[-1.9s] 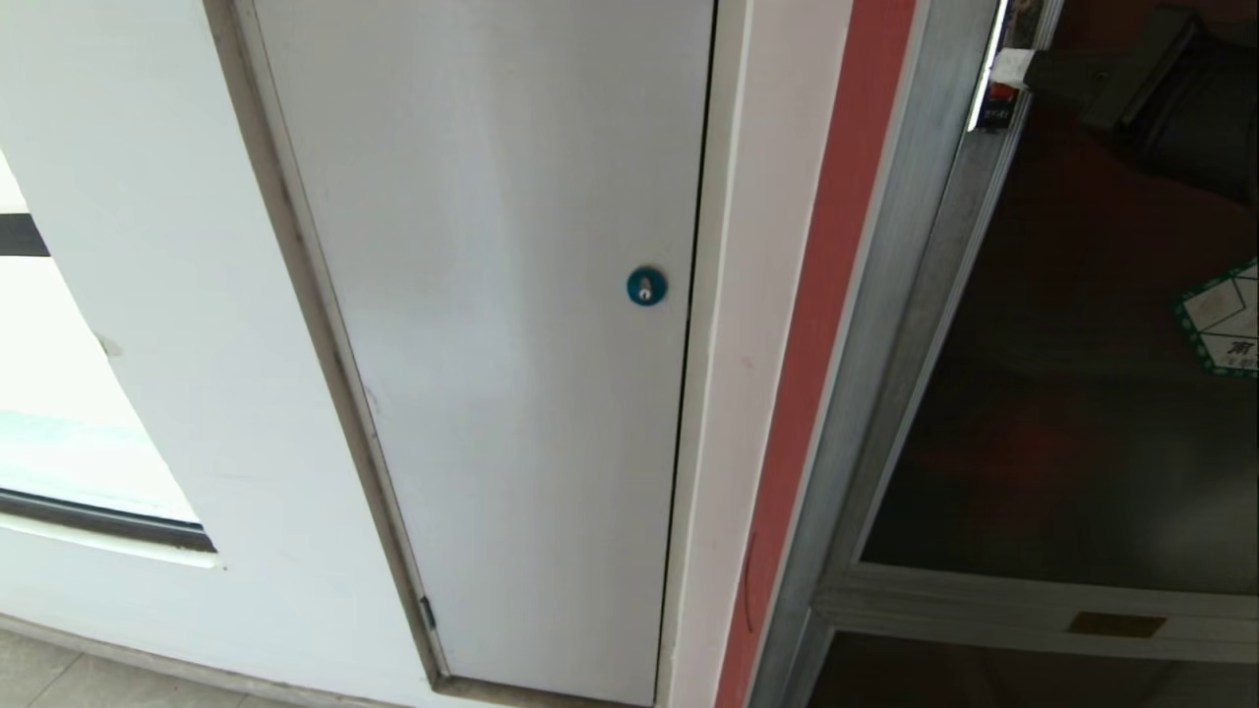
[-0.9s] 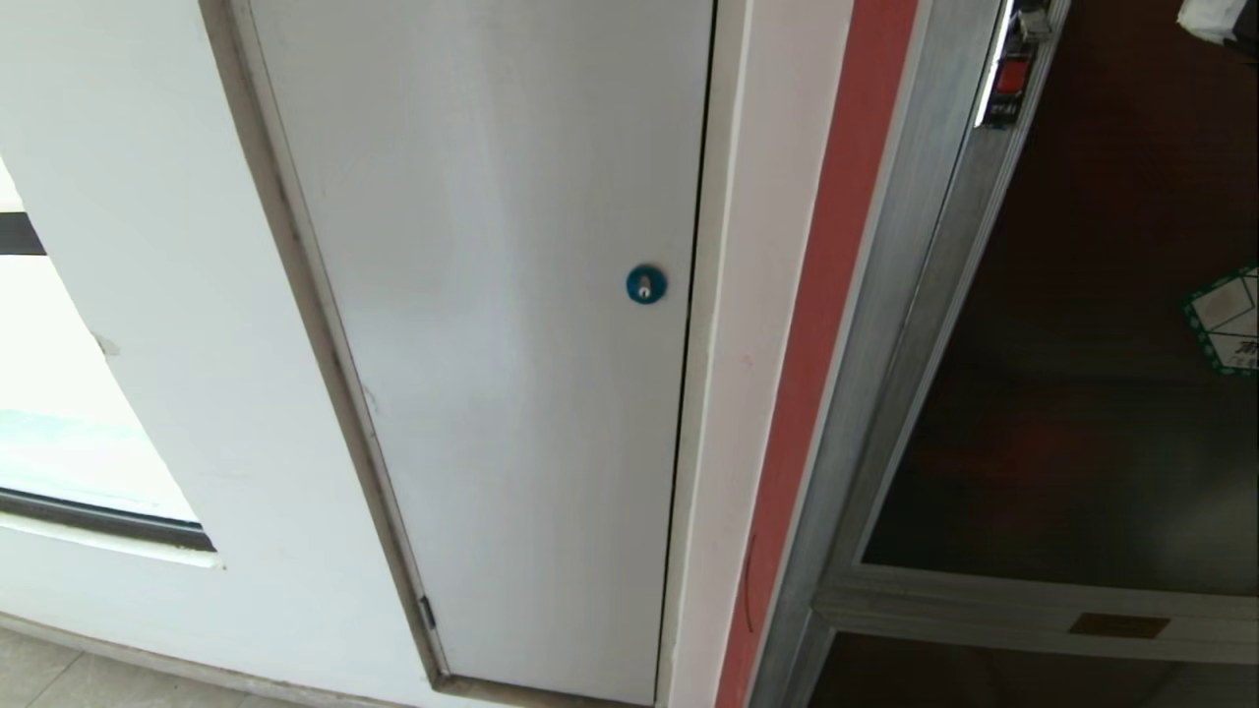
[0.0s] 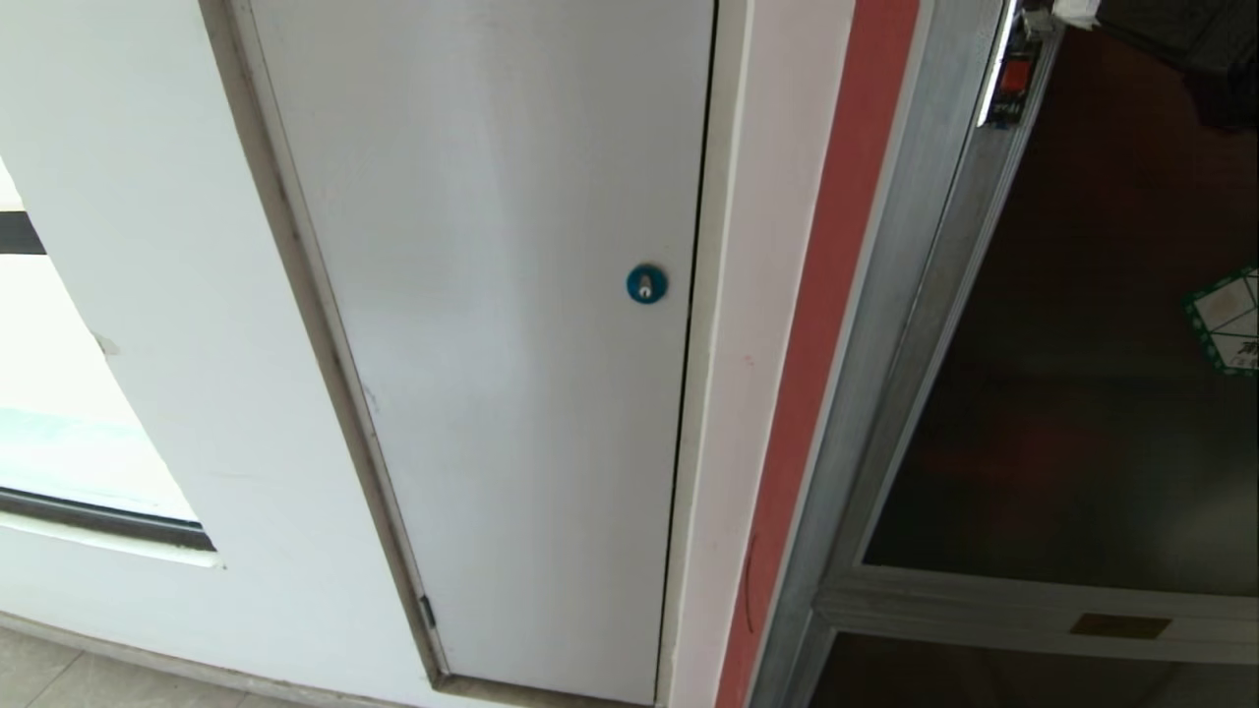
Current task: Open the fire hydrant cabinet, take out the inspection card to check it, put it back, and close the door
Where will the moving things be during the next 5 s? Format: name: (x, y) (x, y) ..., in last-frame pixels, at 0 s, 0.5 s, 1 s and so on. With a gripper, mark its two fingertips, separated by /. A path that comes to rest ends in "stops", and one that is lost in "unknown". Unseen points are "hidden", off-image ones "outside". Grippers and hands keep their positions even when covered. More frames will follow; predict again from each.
black gripper with white-taped tips: (1054, 10)/(1058, 0) (1014, 33)/(1018, 21) (1001, 55)/(1007, 43) (996, 62)/(1002, 50) (991, 68)/(997, 56) (992, 69)/(998, 58) (1025, 53)/(1031, 42) (1049, 39)/(1055, 27) (1077, 34)/(1083, 22) (1171, 43)/(1177, 31) outside

